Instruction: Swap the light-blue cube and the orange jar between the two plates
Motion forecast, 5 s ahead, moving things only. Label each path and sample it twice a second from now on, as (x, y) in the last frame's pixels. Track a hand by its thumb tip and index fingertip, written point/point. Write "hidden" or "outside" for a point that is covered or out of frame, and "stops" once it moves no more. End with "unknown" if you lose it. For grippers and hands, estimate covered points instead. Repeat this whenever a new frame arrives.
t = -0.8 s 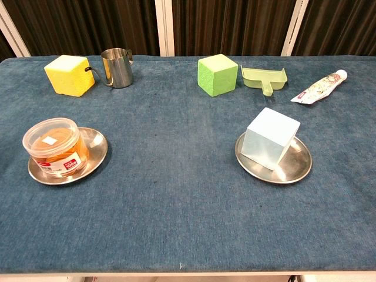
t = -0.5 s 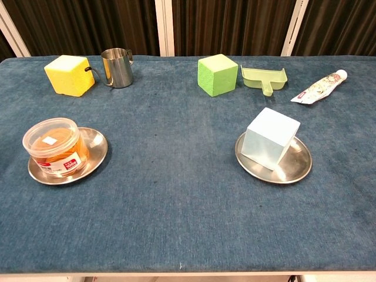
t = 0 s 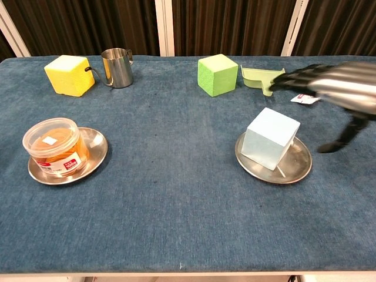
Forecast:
light-blue cube: (270, 138) (269, 136) (217, 104) (188, 110) (175, 119) stops
orange jar: (56, 147) (56, 147) (56, 147) (56, 147) (56, 147) (56, 147) (56, 147) (59, 145) (116, 150) (189, 163) (214, 170)
left robot hand: outside outside outside outside outside outside (39, 171)/(66, 95) (68, 165)/(84, 116) (128, 170)/(140, 127) (196, 190)/(216, 127) (211, 175)/(231, 101)
right robot hand: (320, 150)/(271, 89) (283, 150)/(253, 115) (228, 118)/(202, 80) (201, 126)/(168, 80) (219, 131)/(181, 70) (262, 122)/(228, 47) outside outside outside outside outside

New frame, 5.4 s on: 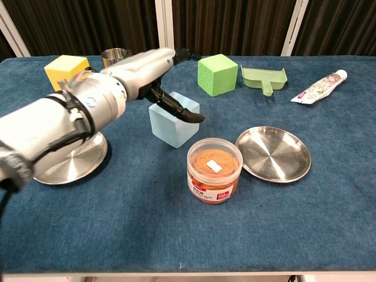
light-blue cube: (175, 119) (175, 119) (156, 105) (99, 116) (77, 135) (80, 137) stops
orange jar: (214, 170) (214, 170) (214, 170) (214, 170) (214, 170) (214, 170) (214, 168) (223, 155) (260, 116) (283, 140) (278, 140)
left robot hand: (203, 119)/(199, 58) (192, 133)/(188, 79) (168, 117)/(168, 79) (111, 129)/(116, 92) (79, 158)/(96, 104) outside outside outside outside outside outside
right robot hand: outside outside outside outside outside (375, 154)/(329, 78) (293, 173)/(257, 117) (218, 180)/(194, 144) (251, 137)/(234, 103) (289, 159)/(265, 117) (352, 158)/(311, 80)

